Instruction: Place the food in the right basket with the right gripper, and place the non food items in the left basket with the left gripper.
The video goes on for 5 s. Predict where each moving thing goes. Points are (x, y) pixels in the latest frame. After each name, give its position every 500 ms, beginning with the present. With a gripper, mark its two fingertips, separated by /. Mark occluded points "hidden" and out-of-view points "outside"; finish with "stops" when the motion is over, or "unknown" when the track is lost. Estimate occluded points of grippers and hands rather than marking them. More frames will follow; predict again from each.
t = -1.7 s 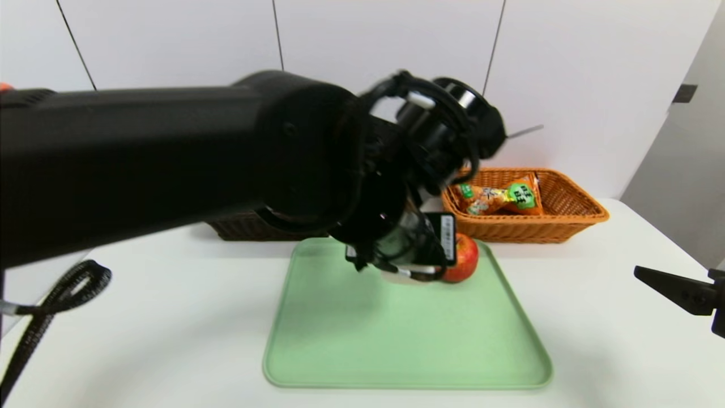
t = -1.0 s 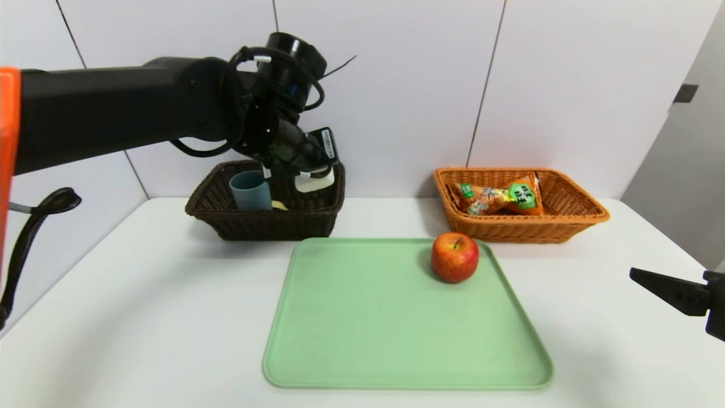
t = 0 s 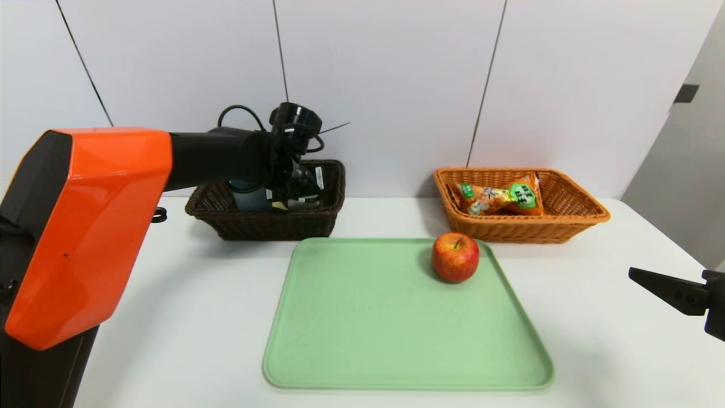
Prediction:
robot's left gripper: (294, 191)/(318, 187) (292, 199)/(317, 195) (286, 196)/(321, 190) (262, 145)/(311, 139) (233, 210)/(296, 207) (182, 312)/(254, 313) (163, 335)/(236, 334) (163, 334)/(236, 333) (165, 334)/(238, 333) (170, 332)/(243, 332) (175, 329)/(247, 329)
robot's right gripper: (643, 277)/(716, 279) (642, 277)/(714, 279) (642, 277)/(714, 279) (618, 277)/(679, 269) (552, 246)/(612, 241) (471, 224)/(534, 228) (446, 237)/(512, 244) (435, 253)/(497, 256) (426, 259)/(484, 261) (429, 259)/(485, 262) (437, 258)/(477, 260)

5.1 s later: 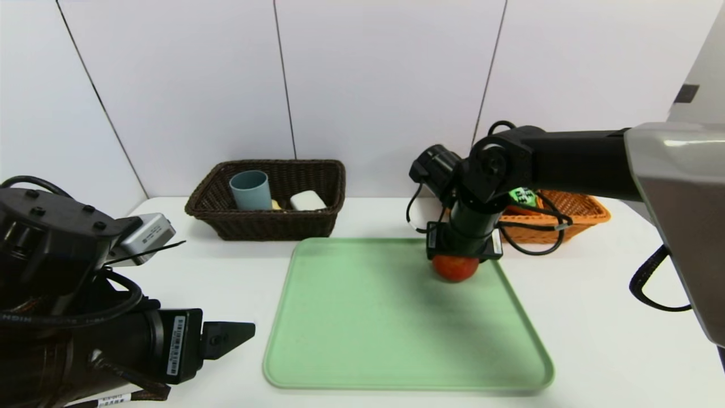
red apple: (454, 257) (431, 241) (479, 208) (532, 174) (553, 173) (546, 199) (541, 210) stops
robot's left gripper: (177, 328)/(248, 328) (180, 330)/(252, 330) (200, 314)/(269, 312) (207, 298)/(275, 295) (206, 292)/(274, 287) (206, 292)/(274, 288) (192, 259)/(260, 250) (118, 182)/(197, 183) outside/(49, 206) outside outside
robot's right gripper: (436, 258)/(476, 260) (406, 244)/(449, 249) (447, 151)/(486, 161) (518, 148)/(554, 160) (540, 168)/(576, 180) (536, 176)/(577, 188) (541, 164)/(589, 178) (561, 120)/(620, 115) (636, 177)/(713, 168) outside outside

